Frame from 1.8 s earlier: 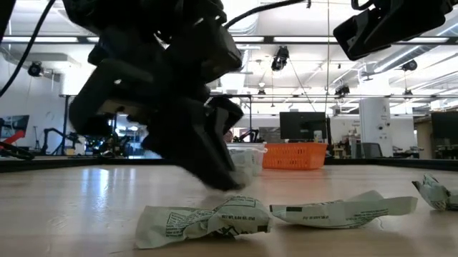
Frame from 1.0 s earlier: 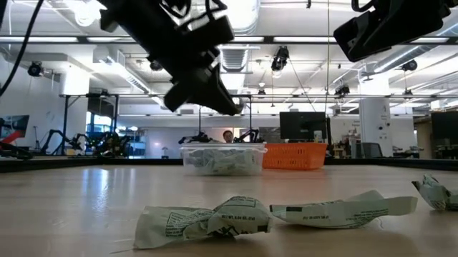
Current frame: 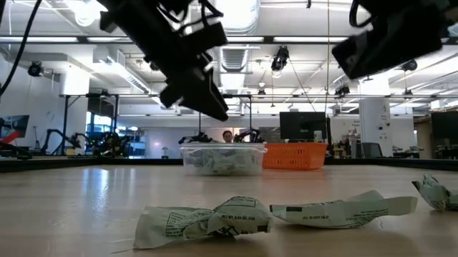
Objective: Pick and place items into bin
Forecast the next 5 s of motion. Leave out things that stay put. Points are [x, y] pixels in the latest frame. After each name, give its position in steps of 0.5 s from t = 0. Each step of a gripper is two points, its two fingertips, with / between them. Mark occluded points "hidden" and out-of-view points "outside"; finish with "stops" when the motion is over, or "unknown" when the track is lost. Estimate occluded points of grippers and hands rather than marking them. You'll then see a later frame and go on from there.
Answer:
crumpled paper wrapper: [438, 194] [438, 194] [438, 194] [438, 194] [434, 194] [423, 182] [371, 142] [258, 89] [246, 101] [242, 111] [240, 122]
robot's left gripper: [224, 110]/[224, 118] [223, 80]/[222, 85] [216, 86]/[213, 91] [199, 66]/[195, 67] [195, 61]/[190, 62] [195, 61]/[190, 62] [195, 62]/[190, 62] [192, 65]/[187, 66] [189, 68]/[184, 69] stops
robot's right gripper: [361, 75]/[351, 78] [397, 118]/[377, 126] [428, 146]/[397, 154] [437, 171]/[394, 175] [443, 201]/[401, 201] [420, 201]/[417, 201] [344, 126]/[343, 125] [255, 91]/[255, 91] [243, 102]/[243, 102] [235, 114]/[235, 113] [235, 121]/[235, 120]

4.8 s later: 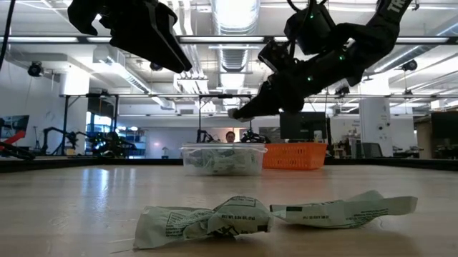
crumpled paper wrapper: [240, 115] [240, 133] [239, 151] [239, 151] [239, 151] [239, 151] hidden hidden hidden hidden hidden
twisted printed paper wrapper: [203, 222] [203, 222] [203, 222] [203, 222] [203, 222] [203, 222] [190, 221] stops
long printed paper wrapper: [343, 211] [343, 211] [343, 211] [343, 211] [343, 211] [343, 211] [343, 211] [350, 212] [358, 216] [340, 215] [360, 222]
robot's left gripper: [189, 68]/[184, 70] [189, 68]/[184, 70] [192, 66]/[187, 66] [220, 68]/[209, 59] [312, 69]/[311, 56] [338, 113]/[346, 106] [308, 171]/[305, 177] [307, 184]/[303, 194] [307, 183]/[306, 192] [323, 172]/[319, 176] [288, 204]/[276, 213]
robot's right gripper: [234, 117]/[234, 117] [235, 121]/[235, 121] [239, 116]/[237, 114] [303, 84]/[297, 86] [343, 65]/[334, 69] [351, 83]/[342, 87] [346, 78]/[338, 82] stops

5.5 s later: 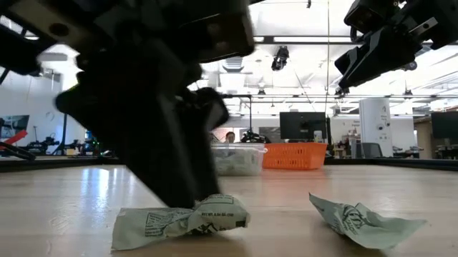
twisted printed paper wrapper: [180, 222] [180, 222] [180, 222] [180, 222] [185, 221] [204, 204] [230, 155] [236, 129] [228, 138] [225, 146] [225, 147]
robot's left gripper: [197, 233]/[172, 246] [171, 107]/[143, 102] [199, 137]/[162, 140] [215, 189]/[183, 200] [207, 240]/outside [200, 226]/[194, 232] [223, 144]/[223, 145] [232, 126]/[233, 127] [221, 131]/[221, 132] [218, 127]/[220, 134] [195, 59]/[195, 61]
robot's right gripper: [348, 83]/[342, 86] [346, 81]/[340, 84] [346, 84]/[341, 87] [346, 86]/[341, 89] [346, 87]/[342, 89] [346, 87]/[341, 89] [345, 85]/[340, 87] [341, 81]/[337, 84] [342, 83]/[337, 86] [347, 80]/[339, 84] [401, 72]/[381, 79]

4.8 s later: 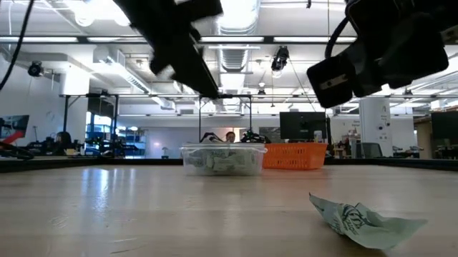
long printed paper wrapper: [366, 224] [366, 224] [366, 224] [354, 223] [338, 211] [292, 145] [248, 104] [231, 120] [232, 138] stops
robot's left gripper: [216, 96]/[217, 102] [173, 37]/[172, 41] [169, 35]/[168, 38] [167, 38]/[166, 42] stops
robot's right gripper: [375, 73]/[361, 79] [420, 67]/[389, 71] [397, 176]/[333, 167] [406, 234]/[305, 209] [362, 224]/[333, 216] [298, 132]/[298, 132] [244, 113]/[244, 113] [232, 120]/[232, 120] [239, 119]/[237, 118] [361, 81]/[346, 85] outside

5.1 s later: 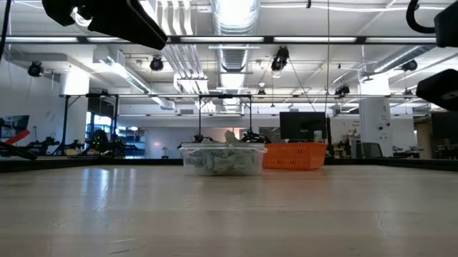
flat paper wrapper: hidden hidden hidden hidden hidden [371, 100] [281, 81] [244, 102] [232, 124] [230, 134] [230, 142]
robot's right gripper: outside outside outside outside outside [365, 105]/[365, 105] [277, 78]/[277, 78] [243, 115]/[243, 114] [234, 132]/[235, 132] [242, 122]/[242, 120] [351, 95]/[339, 97]

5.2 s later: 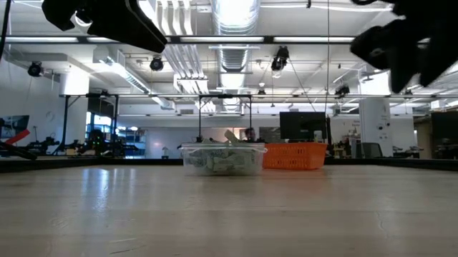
crumpled paper wrapper: hidden hidden hidden hidden hidden hidden hidden [424, 131] [351, 109] [279, 87] [235, 96]
robot's right gripper: [414, 86]/[393, 91] outside outside outside outside outside outside [384, 112]/[384, 112] [296, 39]/[296, 39] [249, 51]/[249, 51] [228, 97]/[228, 97]

